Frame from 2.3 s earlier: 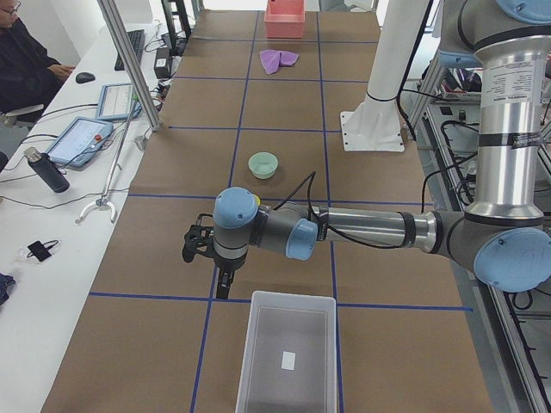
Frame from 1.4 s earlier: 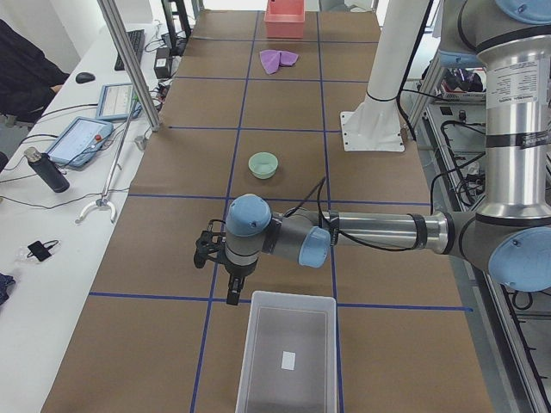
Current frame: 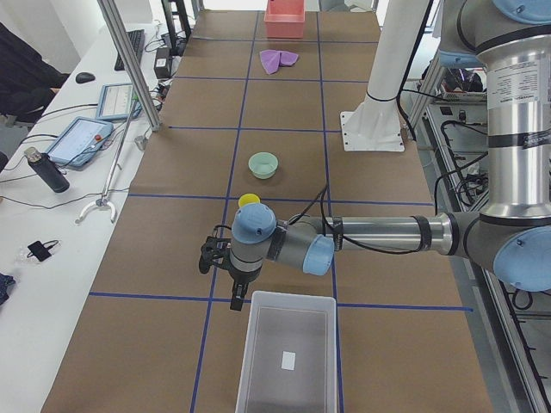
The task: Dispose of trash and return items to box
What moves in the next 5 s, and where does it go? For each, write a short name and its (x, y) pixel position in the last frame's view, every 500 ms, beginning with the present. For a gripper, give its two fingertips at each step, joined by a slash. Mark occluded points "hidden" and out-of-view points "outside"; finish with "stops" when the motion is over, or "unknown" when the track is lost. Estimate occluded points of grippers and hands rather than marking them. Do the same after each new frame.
yellow cup: (250, 207) (250, 207) (250, 207) (250, 207) (250, 207) (250, 205) (256, 222) (266, 255) (277, 287) hidden hidden
robot's left gripper: (235, 304)/(243, 274) (223, 268)/(227, 239) (234, 225)/(232, 201) (247, 222)/(244, 200) (255, 223)/(252, 203) (254, 218)/(254, 211) (249, 203)/(249, 203) (262, 230)/(262, 229) (277, 285)/(277, 284) (291, 329)/(291, 328) (291, 337)/(291, 336)

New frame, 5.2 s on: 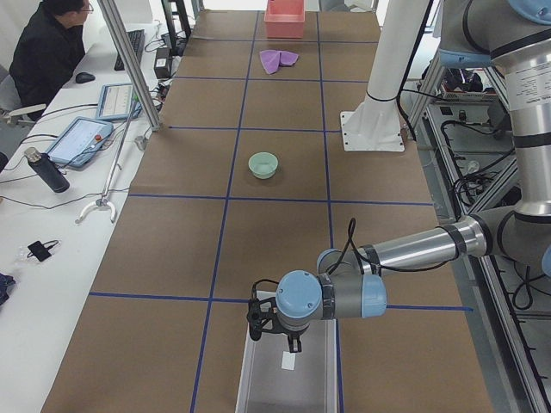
robot's left gripper: (291, 333)/(291, 332) (294, 333)/(294, 333) (289, 338)/(289, 336) (284, 340)/(285, 326) (265, 322)/(269, 291) (234, 261)/(235, 231) (228, 227)/(227, 199) (228, 219)/(226, 192) (229, 214)/(228, 188) stops
robot's right gripper: (273, 3)/outside (273, 3)/outside (273, 3)/outside (273, 3)/outside (274, 3)/outside (275, 12)/(276, 6) (275, 29)/(277, 24) (276, 49)/(278, 43) (279, 59)/(280, 51) (276, 63)/(276, 56) (277, 60)/(277, 60)

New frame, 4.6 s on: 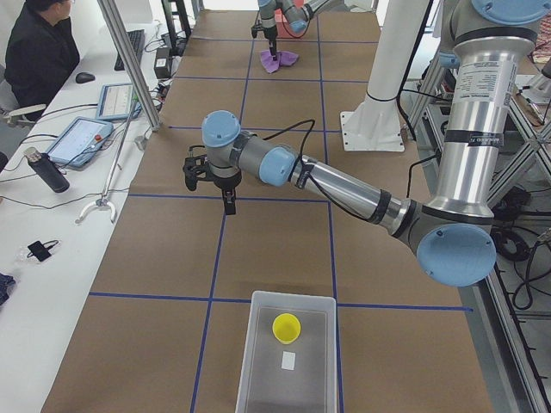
pale green bowl: hidden hidden (263, 165) (263, 165) (262, 164) (261, 161) (259, 157) (249, 155) (235, 153) (218, 172) (208, 208)
purple cloth: (277, 60) (275, 51) (274, 43) (272, 30) (271, 19) (272, 15) (273, 10) (277, 6) (283, 3) (285, 11) (285, 18)
robot's left gripper: (231, 212)/(229, 187) (232, 212)/(231, 187) (239, 201)/(237, 178) (254, 187)/(250, 168) (264, 182)/(260, 164) (263, 183)/(260, 167) (263, 171)/(263, 170) (262, 163)/(262, 163) (242, 163)/(242, 163) (214, 178)/(214, 177) (203, 222)/(203, 221)
robot's right gripper: (276, 63)/(276, 57) (277, 59)/(277, 59) (275, 42)/(276, 42) (271, 22)/(271, 22) (271, 10)/(271, 9) (272, 4)/(272, 4) (273, 1)/(273, 1) outside outside outside outside

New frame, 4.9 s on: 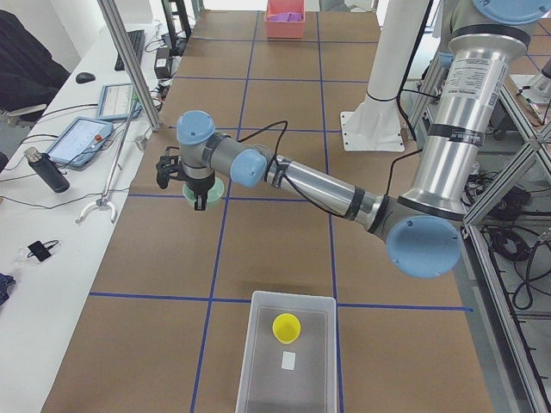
pale green bowl: (203, 190) (223, 272) (241, 318) (257, 353) (269, 366) (281, 379) (287, 385) stops
robot's left gripper: (203, 208)/(203, 207) (224, 298)/(224, 297) (251, 357)/(250, 356) (273, 385)/(272, 384) (292, 403)/(292, 402) (294, 403)/(293, 401) outside/(278, 380) (234, 372)/(231, 332) (213, 291)/(220, 258) (225, 293)/(231, 262) (235, 304)/(239, 272)
robot's right gripper: outside outside (269, 2)/outside (269, 3)/outside (269, 3)/outside (270, 3)/outside (270, 3)/outside (271, 3)/outside (277, 6)/outside stops

